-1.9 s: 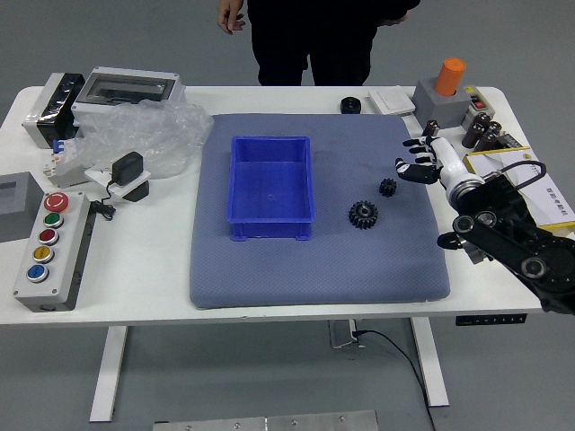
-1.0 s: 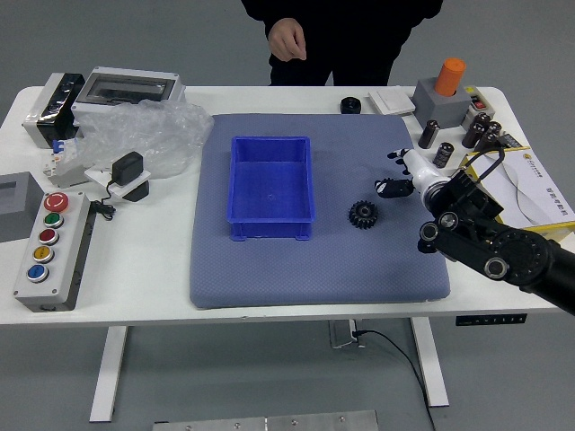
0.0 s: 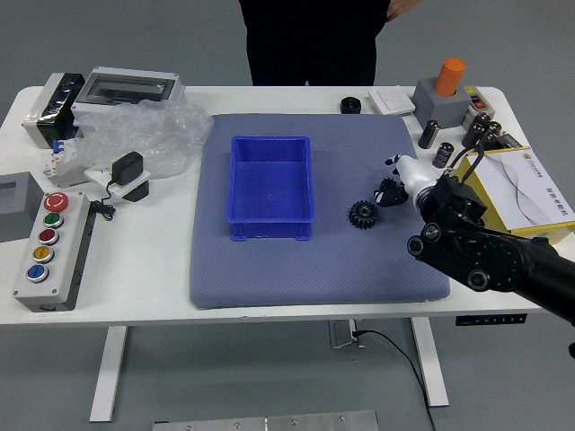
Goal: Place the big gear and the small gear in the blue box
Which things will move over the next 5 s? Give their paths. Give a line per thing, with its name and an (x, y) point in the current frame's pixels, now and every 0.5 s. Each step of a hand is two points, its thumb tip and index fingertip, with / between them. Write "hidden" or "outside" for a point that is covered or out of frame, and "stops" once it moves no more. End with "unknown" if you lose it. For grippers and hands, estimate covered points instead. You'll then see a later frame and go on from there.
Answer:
white and black robot hand: (376, 192)/(385, 163) (379, 195)/(388, 164) (380, 196)/(386, 171) (380, 199)/(385, 176) (383, 194)/(382, 178) (388, 196)/(386, 182) (389, 191)/(391, 171) (388, 189)/(393, 164) (384, 192)/(389, 167) (385, 199)/(390, 174) (385, 203)/(391, 177)
human hand on the right: (391, 11)/(386, 21) (361, 18)/(349, 31) (358, 13)/(347, 29) (361, 14)/(350, 29) (365, 16)/(355, 30) (366, 17)/(356, 31) (367, 17)/(357, 31) (368, 18)/(358, 31) (382, 18)/(373, 32) stops

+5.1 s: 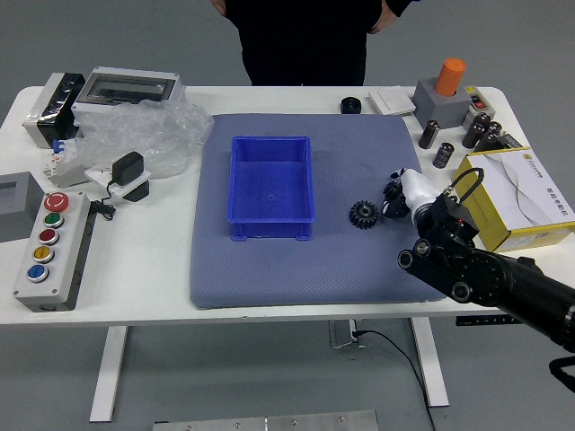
small black gear: (393, 191) (392, 189) (393, 177) (382, 145) (337, 126) (289, 143) (279, 168) (290, 194) stops
white and black robot hand: (385, 204)/(391, 177) (386, 201)/(388, 182) (387, 189)/(389, 171) (376, 157)/(379, 138) (333, 141)/(334, 117) (287, 159)/(287, 132) (273, 173)/(278, 144) (281, 158)/(303, 118) (332, 127)/(362, 96) (363, 153)/(394, 124) (360, 197)/(379, 160)
human hand on the left: (225, 10)/(227, 17) (223, 11)/(226, 18) (222, 11)/(225, 18) (222, 10)/(223, 16) (221, 7)/(220, 13) outside outside outside (274, 20)/(270, 34) (274, 24)/(270, 36) (249, 7)/(248, 14)

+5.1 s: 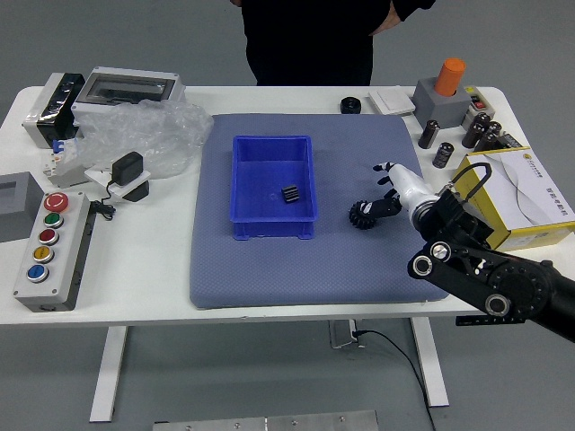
big black gear: (363, 215) (363, 215) (360, 215) (362, 215) (362, 215) (362, 215) (362, 215) (362, 214) (362, 213) (361, 211) (359, 189)
white and black robot hand: (358, 207)/(374, 168) (353, 215)/(361, 179) (349, 219)/(354, 180) (349, 212)/(356, 171) (343, 221)/(351, 182) (344, 224)/(352, 187) (346, 224)/(356, 188) (349, 227)/(362, 194) (353, 225)/(363, 198) (355, 223)/(361, 196) (353, 202)/(359, 173)
human hand on the right: (384, 22)/(370, 35) (380, 23)/(366, 37) (379, 22)/(365, 36) (377, 23)/(362, 36) (376, 24)/(360, 37) stops

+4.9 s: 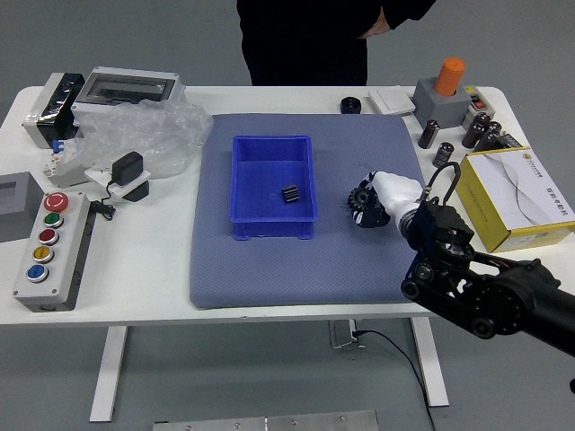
small black gear: (290, 194) (290, 194) (290, 194) (290, 194) (277, 208) (282, 210) (291, 208) (301, 206) (311, 204) (320, 203) (330, 201)
big black gear: (362, 199) (347, 147) (302, 143) (295, 147) (295, 196) (303, 209) (313, 211) (323, 213) (333, 215) (343, 217) (353, 219)
white and black robot hand: (356, 212)/(362, 184) (341, 163)/(348, 128) (296, 160)/(299, 125) (290, 164)/(294, 129) (278, 166)/(296, 112) (285, 167)/(306, 112) (296, 168)/(317, 117) (308, 170)/(328, 122) (319, 171)/(340, 127) (331, 172)/(351, 132) (342, 173)/(362, 137)

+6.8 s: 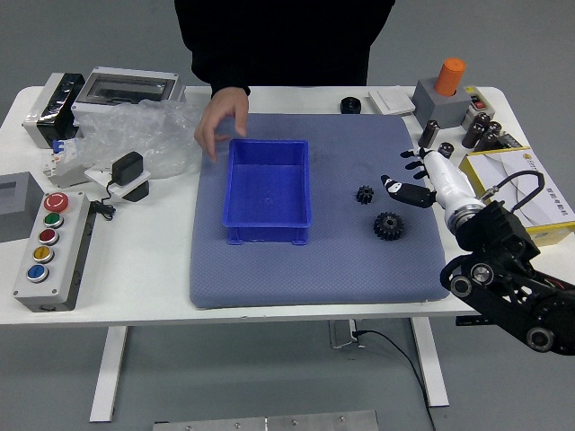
big black gear: (388, 226) (388, 226) (388, 226) (388, 226) (388, 226) (389, 225) (391, 224) (392, 213) (381, 177) (341, 145) (288, 142)
white and black robot hand: (384, 178)/(402, 154) (371, 201)/(385, 178) (371, 210)/(383, 186) (372, 220)/(383, 194) (373, 230)/(384, 203) (374, 236)/(385, 210) (379, 237)/(386, 210) (382, 226)/(388, 199) (371, 192)/(376, 161) (332, 163)/(336, 128) (278, 161)/(281, 124)
human hand on the left: (243, 136)/(215, 162) (214, 40)/(208, 45) outside outside outside outside outside (243, 2)/(245, 6) (246, 5)/(248, 11) (258, 17)/(258, 23) (270, 23)/(271, 29)
human hand on the right: outside (387, 18)/(378, 31) (394, 20)/(383, 32) (381, 13)/(369, 22) (355, 1)/(344, 6) outside outside outside outside (398, 11)/(388, 22) (408, 25)/(395, 37)

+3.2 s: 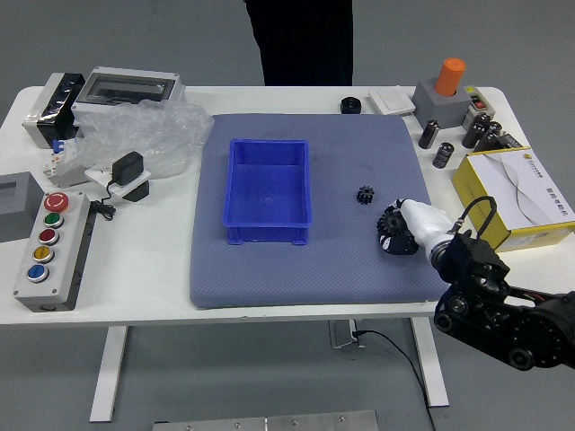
big black gear: (392, 224) (393, 207) (373, 157) (320, 137) (276, 148) (278, 173) (298, 214) stops
white and black robot hand: (382, 237)/(387, 210) (383, 219)/(388, 191) (363, 173)/(368, 140) (311, 156)/(314, 119) (266, 166)/(270, 130) (263, 176)/(274, 139) (271, 165)/(297, 117) (324, 156)/(339, 129) (334, 169)/(346, 144) (344, 182)/(353, 160) (354, 195)/(360, 176)
human hand on the left: outside (243, 2)/(245, 6) (247, 7)/(250, 13) (265, 23)/(263, 29) (268, 26)/(268, 31) (246, 40)/(243, 44) (233, 47)/(229, 50) (234, 55)/(230, 60) (238, 81)/(229, 92) (241, 107)/(229, 123) (245, 132)/(228, 154)
human hand on the right: outside outside outside (398, 11)/(388, 22) (408, 28)/(394, 40) (390, 20)/(378, 33) (377, 15)/(368, 28) (378, 13)/(369, 25) (381, 11)/(373, 22) (384, 8)/(376, 18) (387, 6)/(380, 15)

